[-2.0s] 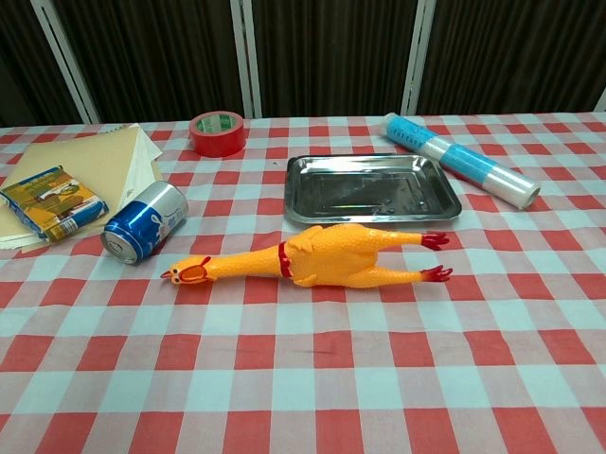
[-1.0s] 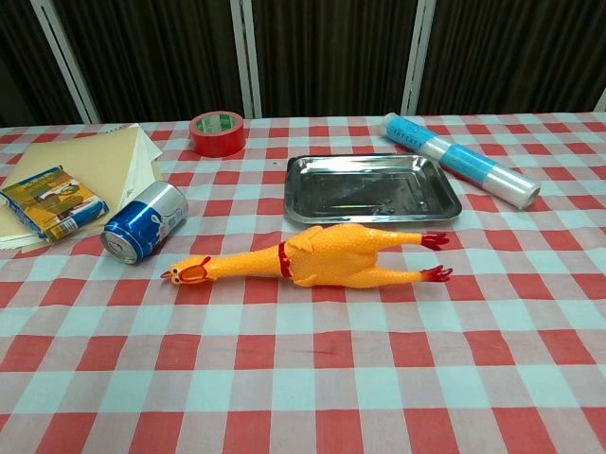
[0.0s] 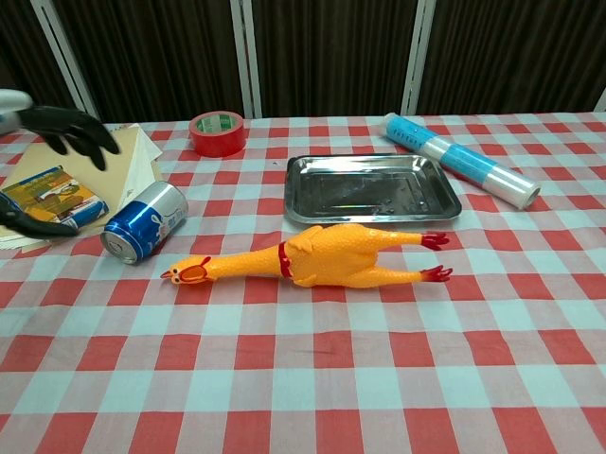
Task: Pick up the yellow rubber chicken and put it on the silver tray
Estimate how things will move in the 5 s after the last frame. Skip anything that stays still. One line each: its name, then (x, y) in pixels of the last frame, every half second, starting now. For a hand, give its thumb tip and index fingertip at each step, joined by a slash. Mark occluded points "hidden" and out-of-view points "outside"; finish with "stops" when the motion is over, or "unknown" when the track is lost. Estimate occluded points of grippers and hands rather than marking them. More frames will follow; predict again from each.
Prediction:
yellow rubber chicken: (317, 259) (317, 259) (317, 259) (317, 258) (314, 252) (329, 205) (379, 167) (429, 160) (460, 161) (477, 162) (478, 156)
left robot hand: (76, 232)/(117, 151) (221, 273)/(251, 200) (249, 283)/(265, 219) (273, 283)/(280, 236) (277, 273)/(276, 241) (289, 217)/(287, 187) (321, 167)/(329, 134) (369, 152)/(380, 117) (400, 155)/(410, 118) (417, 155)/(425, 118) (419, 149)/(426, 112)
right robot hand: outside outside outside outside outside outside outside (584, 171)/(496, 57) (546, 169)/(476, 76) (524, 179)/(465, 95) (515, 190)/(464, 110)

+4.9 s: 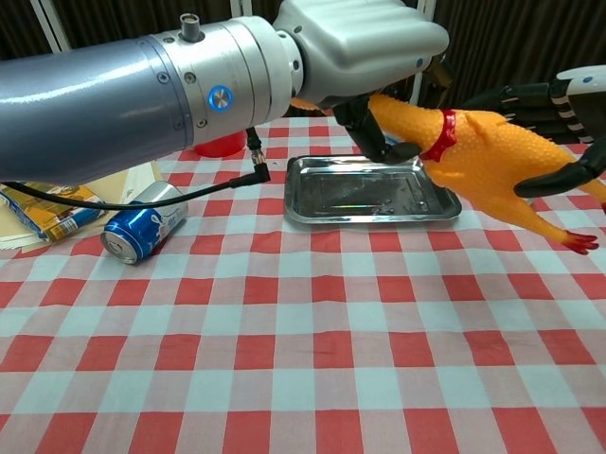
left robot hand: (419, 149)/(426, 112) (420, 155)/(429, 117) (420, 149)/(427, 111) (418, 143)/(425, 107) (417, 147)/(424, 111) (418, 154)/(426, 118) (423, 152)/(430, 115) (424, 151)/(430, 115) (428, 152)/(433, 116) stops
right robot hand: (516, 190)/(461, 108) (510, 187)/(486, 124) (503, 177)/(491, 115) (513, 190)/(487, 117) (522, 199)/(487, 126) (520, 192)/(491, 129) (516, 175)/(496, 117) (529, 194)/(488, 115) (530, 200)/(492, 119) (522, 182)/(498, 114) (520, 177)/(494, 110)

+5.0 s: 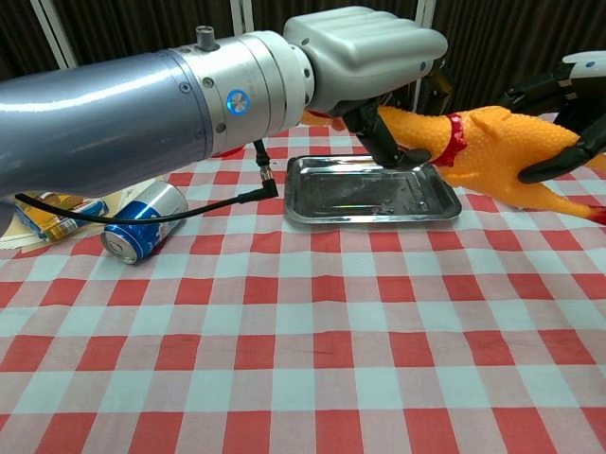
yellow rubber chicken: (487, 151) (476, 157) (446, 148) (390, 136) (366, 142) (358, 155) (361, 164) (362, 178) stops
left robot hand: (429, 155)/(433, 117) (422, 154)/(425, 116) (398, 149)/(401, 112) (349, 141)/(343, 111) (333, 151)/(324, 128) (328, 166)/(317, 145) (334, 175)/(322, 155) (347, 183)/(333, 125) (337, 150)/(319, 79) (217, 143)/(205, 59) outside
right robot hand: (519, 177)/(494, 111) (531, 177)/(486, 96) (567, 158)/(520, 69) outside outside outside outside outside outside outside outside

